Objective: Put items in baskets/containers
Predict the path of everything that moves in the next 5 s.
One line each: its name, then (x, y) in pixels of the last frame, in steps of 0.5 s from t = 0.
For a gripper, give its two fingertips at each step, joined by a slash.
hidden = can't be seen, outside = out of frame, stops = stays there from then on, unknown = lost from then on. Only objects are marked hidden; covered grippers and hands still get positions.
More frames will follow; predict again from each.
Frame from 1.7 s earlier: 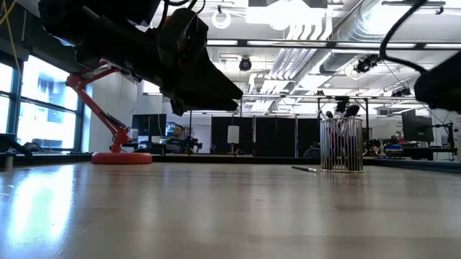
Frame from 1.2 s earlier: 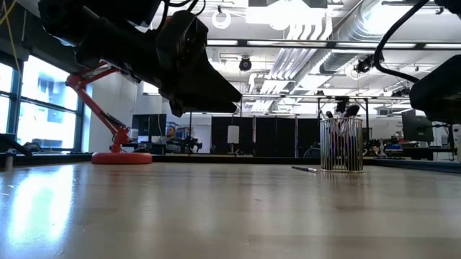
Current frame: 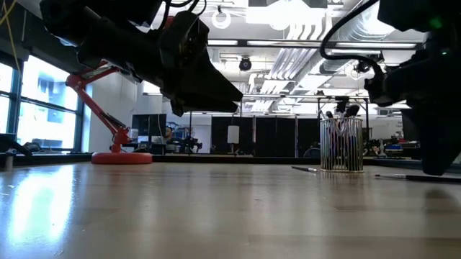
long black makeup brush: (431, 179) (435, 177) (439, 175) (443, 174) (442, 174) (442, 175) (441, 175) (418, 173) (384, 176) (370, 179) (372, 178)
robot's left gripper: (237, 108)/(242, 98) (237, 108)/(242, 98) (237, 109)/(242, 99) (236, 110)/(241, 99) (235, 112)/(240, 101) (235, 113)/(240, 102) (235, 113)/(240, 102) (235, 112)/(240, 102) (235, 112)/(240, 102) (231, 119)/(237, 107) (229, 121)/(236, 109)
robot's right gripper: (431, 174)/(436, 175) (430, 160)/(431, 157) (441, 170)/(443, 166) (444, 188)/(448, 185) (407, 153)/(410, 152) (438, 158)/(445, 153) (439, 183)/(444, 181) (425, 180)/(425, 180) (370, 183)/(370, 183) (349, 176)/(349, 176) (351, 145)/(351, 145)

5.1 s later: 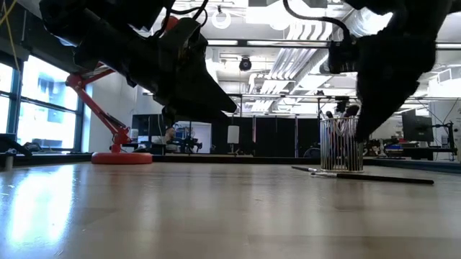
long black makeup brush: (372, 178) (374, 177) (376, 177) (376, 178) (370, 177) (366, 177) (363, 177) (360, 177) (341, 175) (346, 165) (350, 159)
robot's left gripper: (229, 121)/(236, 110) (230, 119)/(237, 110) (243, 111)/(248, 105) (277, 111)/(281, 106) (306, 160)/(310, 161) (305, 177)/(310, 182) (305, 184)/(306, 185) (302, 186)/(302, 186) (289, 175)/(289, 175) (300, 160)/(300, 160) (302, 158)/(302, 158)
robot's right gripper: (356, 142)/(356, 142) (395, 155)/(394, 155) (390, 175)/(389, 174) (383, 183)/(381, 182) (375, 179)/(375, 179) (370, 176)/(370, 176) (369, 175)/(369, 175) (360, 165)/(358, 165) (344, 153)/(338, 148) (348, 181)/(340, 174) (345, 178)/(344, 178)

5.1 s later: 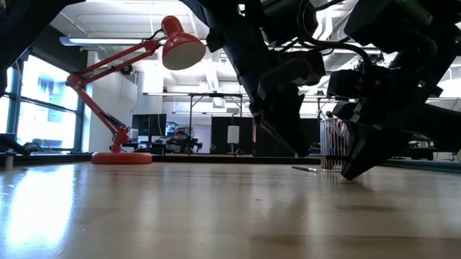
long black makeup brush: (350, 159) (359, 160) (395, 155) (388, 96) (357, 90) (339, 93) (329, 104) (329, 118) (329, 129) stops
robot's left gripper: (303, 157)/(303, 157) (310, 144)/(314, 140) (294, 137)/(297, 133) (270, 113)/(273, 108) (271, 101)/(275, 96) (273, 99)/(276, 94) (276, 94)/(279, 88) (275, 97)/(278, 92) (274, 98)/(277, 93) (265, 111)/(267, 108) (224, 83)/(225, 77)
robot's right gripper: (345, 179)/(344, 178) (350, 179)/(350, 179) (386, 168)/(386, 168) (370, 109)/(370, 109) (340, 88)/(341, 88) (320, 87)/(320, 88) (316, 111)/(316, 111) (315, 113)/(317, 114) (313, 90)/(314, 90) (295, 67)/(295, 67) (320, 106)/(320, 106)

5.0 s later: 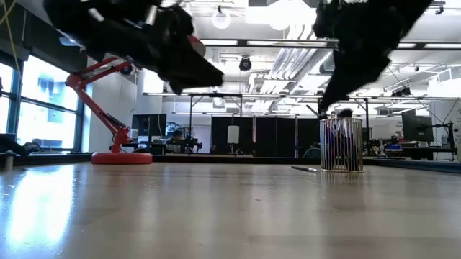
black brush with silver ferrule: (306, 169) (306, 169) (306, 169) (306, 169) (307, 169) (308, 169) (308, 169) (308, 169) (302, 169) (292, 172) (284, 175)
robot's left gripper: (224, 83)/(225, 77) (214, 83)/(214, 76) (214, 83)/(213, 75) (214, 83)/(213, 75) (213, 83)/(212, 76) (213, 84)/(212, 76) (213, 84)/(212, 76) (213, 84)/(212, 76) (213, 83)/(212, 76) (212, 94)/(211, 86) (219, 143)/(218, 142)
robot's right gripper: (320, 106)/(320, 106) (332, 158)/(332, 158) (318, 171)/(326, 169) (299, 173)/(311, 173) (320, 171)/(326, 170) (322, 170)/(335, 169) (320, 167)/(334, 166) (323, 171)/(337, 169) (324, 174)/(325, 174) (320, 178)/(320, 178) (327, 174)/(327, 174)

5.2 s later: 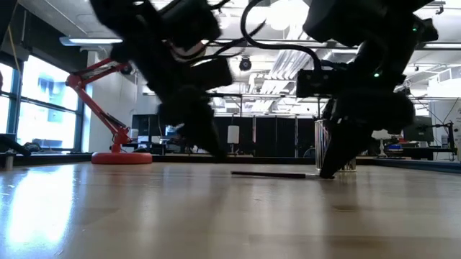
black brush with silver ferrule: (281, 176) (266, 176) (256, 176) (254, 175) (251, 173) (242, 172) (258, 109) (280, 43) (284, 27) stops
robot's left gripper: (225, 158)/(225, 160) (232, 158)/(231, 162) (216, 179)/(214, 183) (210, 184)/(210, 185) (213, 176)/(213, 176) (208, 175)/(208, 175) (233, 133)/(233, 133) (268, 62)/(268, 62) (273, 52)/(273, 51) (273, 54)/(273, 54) (272, 55)/(273, 55)
robot's right gripper: (324, 177)/(324, 177) (308, 181)/(308, 181) (301, 179)/(301, 179) (295, 176)/(295, 176) (287, 162)/(287, 162) (324, 146)/(324, 144) (344, 129)/(346, 132) (308, 30)/(310, 41) (293, 14)/(294, 26) (294, 9)/(295, 18) (298, 2)/(299, 13)

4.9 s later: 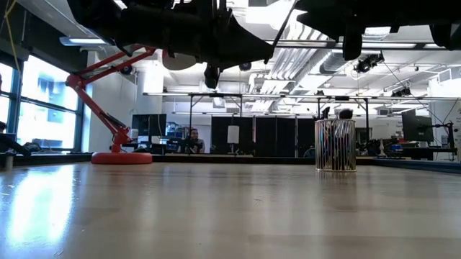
black brush with silver ferrule: (284, 27) (284, 30) (283, 28) (283, 30) (283, 30) (283, 30) (283, 31) (283, 32) (285, 52) (292, 75) (307, 97)
robot's left gripper: (273, 54)/(273, 54) (272, 55)/(272, 55) (273, 52)/(273, 52) (272, 54)/(273, 54) (272, 54)/(272, 54) (272, 55)/(272, 54) (272, 57)/(272, 57) (272, 58)/(272, 57) (272, 59)/(272, 59) (270, 65)/(271, 64) (266, 76)/(267, 76)
robot's right gripper: (296, 3)/(297, 14) outside/(304, 2) (293, 3)/(294, 22) (291, 5)/(291, 8) (289, 7)/(289, 10) (287, 8)/(287, 18) (286, 2)/(285, 13) (285, 12)/(285, 14) (284, 17)/(284, 18) (289, 42)/(289, 42) (328, 55)/(329, 55)

